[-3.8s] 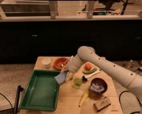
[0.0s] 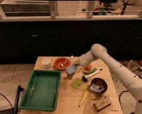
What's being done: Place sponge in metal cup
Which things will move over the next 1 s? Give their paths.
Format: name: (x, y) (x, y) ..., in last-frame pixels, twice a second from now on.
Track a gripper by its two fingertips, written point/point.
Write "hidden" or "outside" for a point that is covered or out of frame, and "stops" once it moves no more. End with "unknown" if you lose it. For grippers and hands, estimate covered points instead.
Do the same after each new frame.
blue sponge: (71, 70) (70, 69) (69, 68)
robot's right gripper: (73, 67)/(73, 66) (73, 70)/(71, 64) (73, 72)/(68, 59)

